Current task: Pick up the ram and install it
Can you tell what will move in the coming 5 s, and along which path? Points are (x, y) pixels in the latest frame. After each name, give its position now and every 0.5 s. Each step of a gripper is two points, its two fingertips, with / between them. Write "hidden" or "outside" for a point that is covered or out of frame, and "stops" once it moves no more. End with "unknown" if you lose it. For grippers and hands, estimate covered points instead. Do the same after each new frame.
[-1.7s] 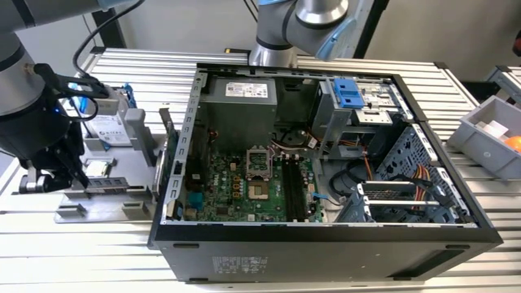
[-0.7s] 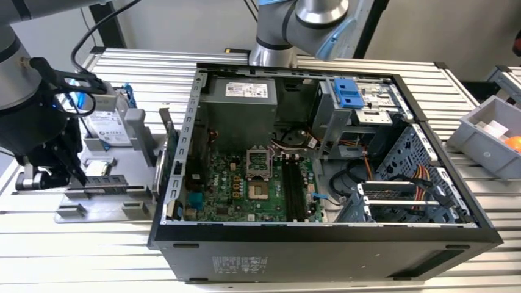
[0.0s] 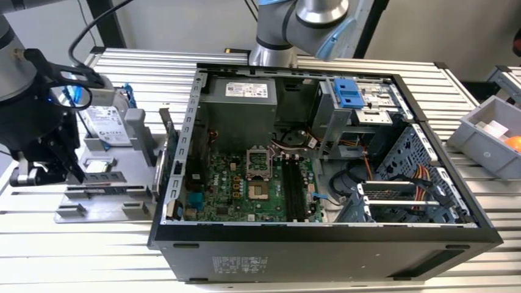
RAM stick: (80, 179) (78, 177) (77, 176) (77, 175) (77, 175) (76, 174) (75, 173) (73, 171) (72, 169) stops
gripper: (76, 179)/(76, 179) (74, 177)/(74, 177) (73, 176)/(73, 176) (73, 176)/(73, 176) (73, 175)/(73, 175) (72, 175)/(72, 175) (71, 174)/(71, 174) (70, 172)/(70, 172) (69, 171)/(69, 171) stops

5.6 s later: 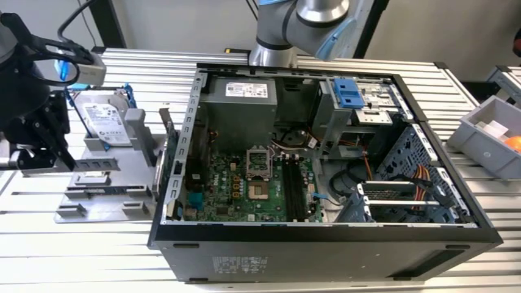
RAM stick: (68, 166) (67, 165) (66, 164) (65, 163) (64, 162) (63, 161) (62, 160) (61, 159) (60, 158) stops
gripper: (66, 167)/(66, 167) (65, 165)/(65, 165) (64, 164)/(64, 164) (63, 163)/(63, 163) (63, 162)/(63, 162) (62, 161)/(62, 161) (61, 160)/(61, 160) (60, 159)/(60, 159) stops

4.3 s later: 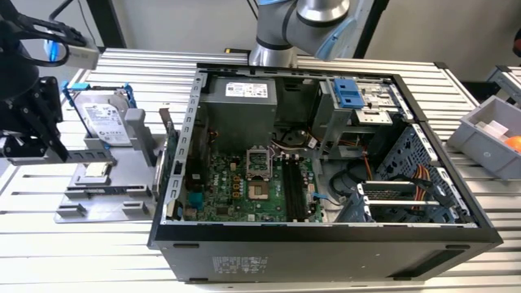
RAM stick: (59, 157) (58, 156) (58, 155) (57, 155) (56, 153) (55, 152) (54, 151) (53, 151) stops
gripper: (59, 157)/(59, 157) (58, 156)/(58, 156) (57, 155)/(57, 155) (57, 154)/(57, 154) (56, 154)/(56, 154) (55, 152)/(55, 152) (54, 151)/(54, 151) (54, 150)/(54, 150) stops

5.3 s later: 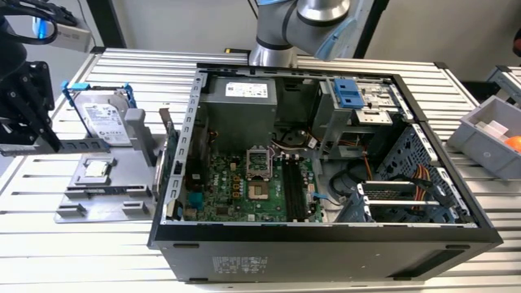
RAM stick: (50, 147) (50, 146) (50, 146) (49, 145) (49, 144) (48, 143) (47, 141) (45, 139) (44, 137) (43, 135) (41, 134)
gripper: (51, 147)/(51, 147) (51, 147)/(51, 147) (50, 146)/(50, 146) (50, 145)/(50, 145) (49, 144)/(49, 144) (48, 143)/(48, 143) (47, 142)/(47, 142) (45, 140)/(45, 140) (44, 138)/(44, 138) (42, 136)/(42, 136) (41, 134)/(41, 134)

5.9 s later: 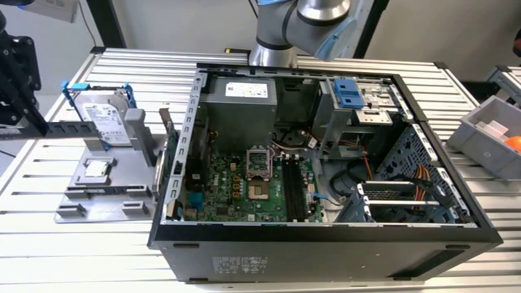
RAM stick: (39, 130) (38, 130) (38, 129) (37, 129) (38, 128) (42, 127) (45, 126) (47, 125) (48, 124) stops
gripper: (39, 131)/(39, 131) (37, 129)/(37, 129) (37, 128)/(37, 128) (37, 128)/(37, 128) (38, 128)/(38, 128) (41, 127)/(41, 127) (44, 126)/(44, 126) (46, 124)/(46, 124) (48, 124)/(48, 124) stops

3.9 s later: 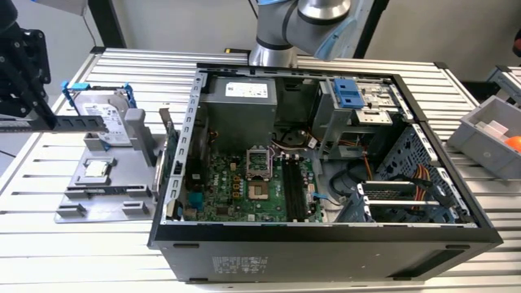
RAM stick: (48, 125) (49, 124) (50, 123) (51, 123) (56, 121) (61, 120) (66, 118) (70, 117) (73, 115) (77, 114) (80, 113)
gripper: (47, 124)/(47, 124) (49, 124)/(49, 124) (50, 123)/(50, 123) (51, 123)/(51, 123) (55, 122)/(55, 122) (62, 120)/(62, 120) (67, 118)/(67, 118) (71, 117)/(71, 117) (74, 115)/(74, 115) (78, 114)/(78, 114) (81, 113)/(81, 113)

